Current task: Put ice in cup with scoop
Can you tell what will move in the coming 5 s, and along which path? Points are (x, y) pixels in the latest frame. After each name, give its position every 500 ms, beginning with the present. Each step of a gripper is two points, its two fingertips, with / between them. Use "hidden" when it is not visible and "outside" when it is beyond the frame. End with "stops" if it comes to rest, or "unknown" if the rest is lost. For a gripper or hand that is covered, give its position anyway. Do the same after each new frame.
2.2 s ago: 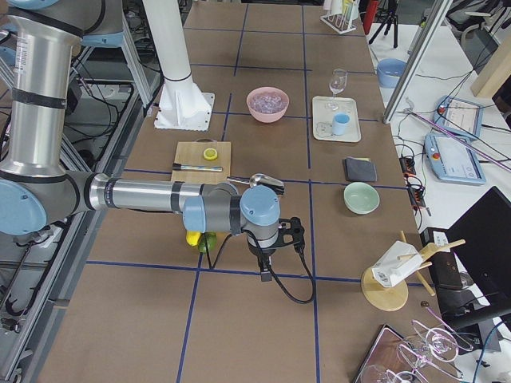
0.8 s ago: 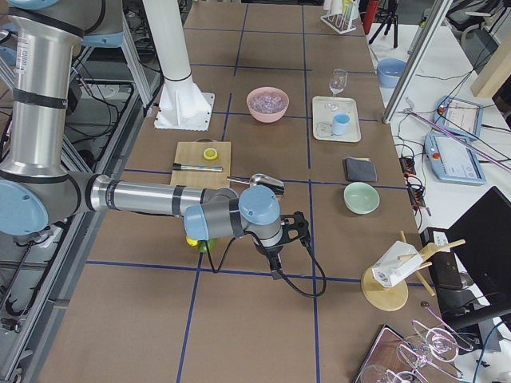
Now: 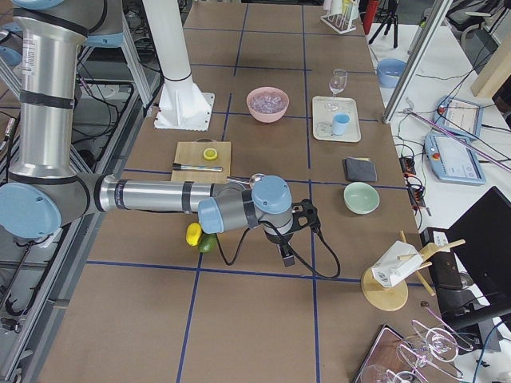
robot's left gripper: outside (305, 19)/(292, 22) (298, 43)/(282, 44) (288, 70)/(272, 69) (278, 91)/(262, 91) (275, 99)/(258, 100) stops
robot's right gripper: (278, 234)/(287, 260) (286, 219)/(296, 244) (286, 208)/(296, 232) (286, 198)/(294, 222) (279, 192)/(285, 216) (270, 186)/(274, 209) (256, 177)/(256, 199) (243, 173)/(241, 193) (233, 170)/(231, 186) (232, 173)/(230, 189) (232, 174)/(232, 189)

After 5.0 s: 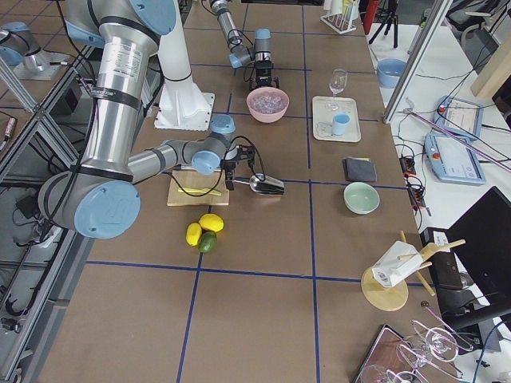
metal scoop: (263, 184) (263, 184) (263, 184) (263, 182) (263, 181) (266, 174) (268, 166) (268, 157) (268, 144) (265, 126) (262, 114)
robot's right gripper: (232, 174)/(232, 189) (236, 172)/(236, 185) (237, 173)/(237, 186) (237, 176)/(236, 188) (237, 180)/(236, 184) (238, 178)/(238, 182) (244, 175)/(247, 178) (250, 172)/(254, 175) (251, 161)/(255, 164) (248, 133)/(252, 134) (244, 104)/(248, 106)

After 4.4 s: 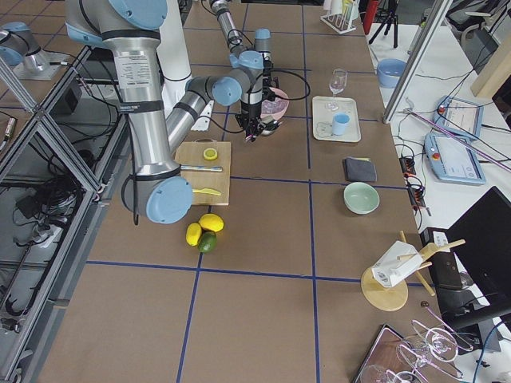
metal scoop: (266, 128) (263, 116) (259, 105) (257, 100) (256, 102) (255, 103) (257, 105) stops
robot's right gripper: (249, 139)/(253, 141) (244, 107)/(249, 109) (243, 98)/(247, 99) (244, 97)/(248, 98) (241, 98)/(245, 99) (241, 101)/(245, 102) (245, 105)/(249, 106) (248, 111)/(252, 112) stops

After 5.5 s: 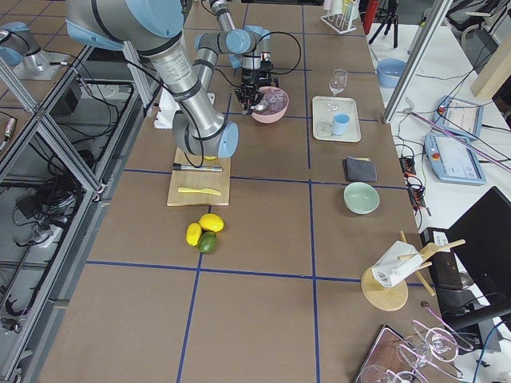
metal scoop: (259, 106) (259, 105) (261, 104) (262, 103) (264, 102) (271, 97) (292, 99) (311, 105) (327, 112) (329, 113) (331, 115)
robot's right gripper: (246, 114)/(250, 115) (246, 114)/(250, 114) (246, 114)/(250, 115) (247, 116)/(251, 117) (248, 115)/(252, 116) (252, 113)/(256, 114) (269, 110)/(272, 112) (293, 112)/(296, 114) (304, 119)/(307, 121) (305, 125)/(308, 127) (308, 122)/(311, 124)

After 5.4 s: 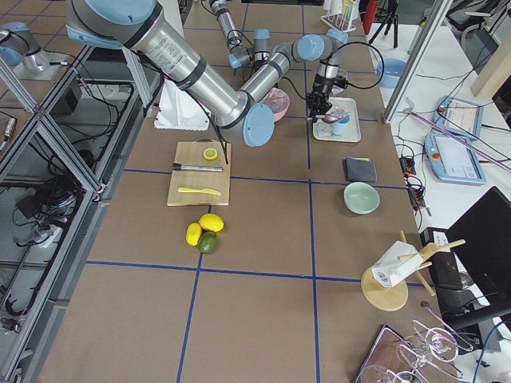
metal scoop: (332, 117) (330, 117) (328, 117) (327, 116) (326, 114) (327, 112) (330, 110) (330, 110) (312, 133) (293, 157) (276, 178)
robot's right gripper: (310, 121)/(313, 123) (309, 122)/(313, 124) (308, 119)/(312, 121) (308, 116)/(311, 117) (308, 115)/(312, 117) (309, 115)/(313, 117) (312, 110)/(315, 112) (305, 107)/(308, 110) (274, 131)/(276, 134) (256, 166)/(257, 170) (245, 178)/(245, 182)

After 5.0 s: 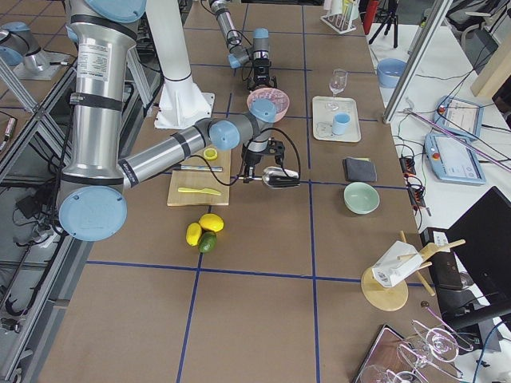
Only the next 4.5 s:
metal scoop: (276, 178) (270, 183) stops
robot's left gripper: (272, 98)/(255, 99) (272, 98)/(255, 99) (272, 98)/(255, 99) (272, 99)/(255, 100) (272, 99)/(255, 100) (272, 99)/(255, 100) (272, 98)/(255, 99) (280, 93)/(264, 96) (300, 76)/(285, 80) (315, 38)/(303, 45)
robot's right gripper: (246, 178)/(246, 182) (240, 182)/(240, 186) (238, 186)/(238, 190) (241, 181)/(240, 189) (253, 169)/(252, 186) (272, 181)/(275, 199) (274, 214)/(280, 236) (249, 242)/(251, 269) (249, 240)/(247, 267) (249, 240)/(247, 268)

